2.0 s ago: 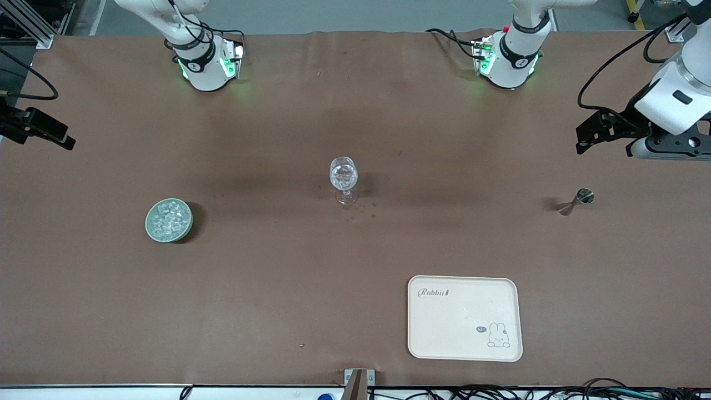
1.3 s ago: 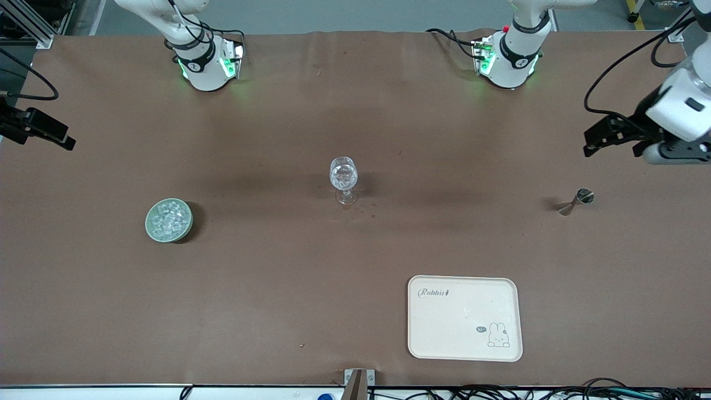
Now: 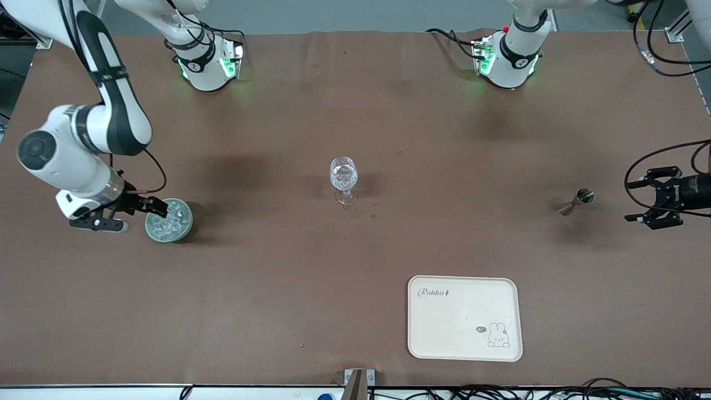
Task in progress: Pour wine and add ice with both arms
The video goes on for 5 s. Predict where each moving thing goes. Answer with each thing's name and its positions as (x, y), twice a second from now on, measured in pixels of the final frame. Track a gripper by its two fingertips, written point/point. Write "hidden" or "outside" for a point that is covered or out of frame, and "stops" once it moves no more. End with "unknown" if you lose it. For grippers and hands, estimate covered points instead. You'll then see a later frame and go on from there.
steel jigger: (577, 201) (577, 201) (577, 201) (577, 201) (577, 201) (577, 201) (577, 202) (581, 202) (581, 200) (552, 186) (491, 173)
clear ice cube: (172, 217) (172, 217) (172, 217) (172, 217) (172, 217) (161, 220) (122, 217) (73, 192) (34, 150) (39, 148) (42, 147)
robot's left gripper: (627, 217)/(628, 187) (602, 223)/(600, 194) (585, 219)/(582, 192) (575, 219)/(570, 193) (571, 216)/(566, 196) (574, 215)/(569, 195) (571, 211)/(568, 200) (574, 207)/(572, 200) (577, 206)/(575, 199) (547, 191)/(546, 183) (479, 179)/(479, 172)
robot's right gripper: (133, 212)/(163, 214) (151, 217)/(173, 218) (159, 217)/(177, 218) (165, 217)/(176, 218) (166, 217)/(175, 218) (152, 220)/(161, 221) (124, 218)/(134, 218) (76, 196)/(88, 198) (39, 145)/(52, 148) (46, 144)/(59, 146) (48, 143)/(61, 145)

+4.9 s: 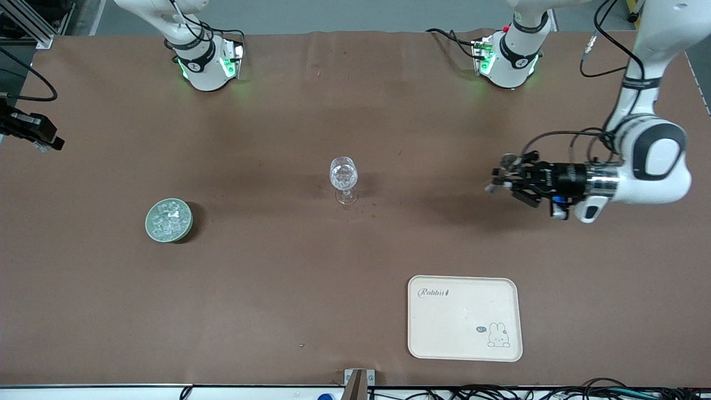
steel jigger: (502, 173) (431, 168) (387, 167) (367, 171) (362, 175) (360, 175) (361, 175) stops
clear ice cube: (42, 147) (42, 147) (42, 147) (42, 147) (42, 147) (42, 147) (42, 147) (42, 147) (42, 147) (46, 147) (82, 146)
robot's left gripper: (492, 181)/(492, 173) (420, 180)/(421, 172) (381, 178)/(381, 170) (368, 183)/(369, 176) (363, 187)/(364, 180) stops
robot's right gripper: (48, 143)/(61, 145) (49, 143)/(62, 145) (49, 143)/(62, 145) (49, 143)/(62, 145) (49, 143)/(62, 145) (49, 143)/(62, 145) (49, 143)/(62, 145) (49, 143)/(62, 145) (49, 143)/(62, 145) (49, 143)/(62, 145) (63, 143)/(76, 146)

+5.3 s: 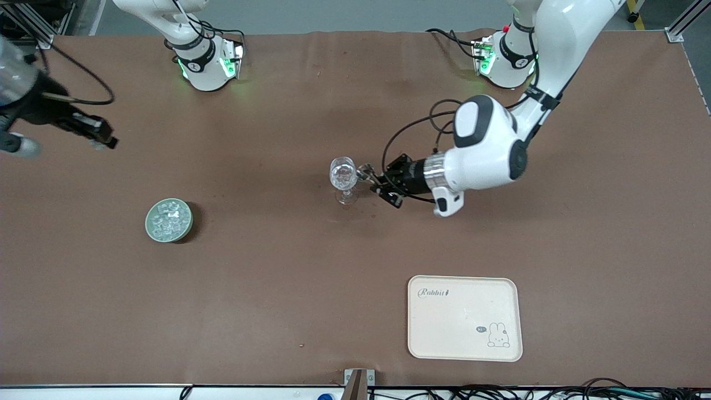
steel jigger: (369, 178) (417, 220) (465, 262) (499, 293) (498, 296) (506, 298) stops
clear ice cube: (100, 146) (188, 154) (276, 162) (342, 168) (347, 170) (347, 171) stops
robot's left gripper: (373, 190)/(375, 183) (433, 226)/(433, 219) (485, 276)/(483, 268) (494, 302)/(490, 295) (491, 305)/(487, 298) (499, 307)/(495, 301) (509, 314)/(497, 295) (541, 297)/(525, 266) (569, 283)/(567, 253) (650, 290)/(643, 257) (633, 240)/(664, 225)
robot's right gripper: (107, 140)/(119, 143) (212, 135)/(223, 139) (298, 159)/(307, 164) (331, 159)/(341, 163) (336, 159)/(345, 164) (336, 161)/(345, 165) (336, 162)/(345, 167) (337, 165)/(346, 170) (336, 165)/(346, 171) (332, 165)/(349, 173) (282, 158)/(316, 176)

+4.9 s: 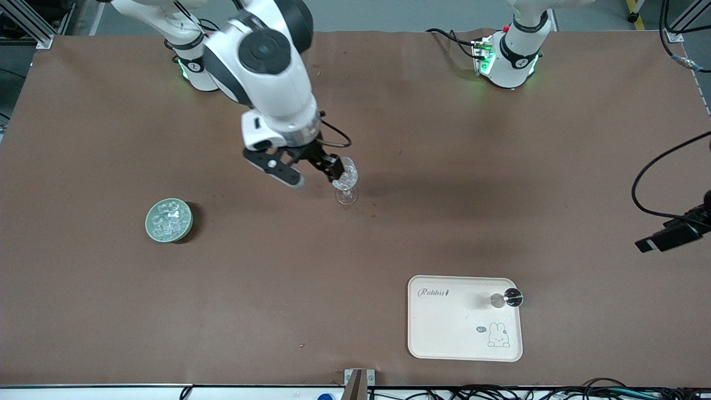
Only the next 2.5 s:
robot's left gripper: (640, 247)/(666, 229) (612, 190)/(656, 187) (590, 152)/(634, 152) (580, 159)/(623, 158) stops
robot's right gripper: (298, 160)/(330, 177) (171, 164)/(210, 184) (56, 169)/(102, 182) (7, 157)/(55, 166) (2, 157)/(48, 165) (8, 160)/(53, 167)

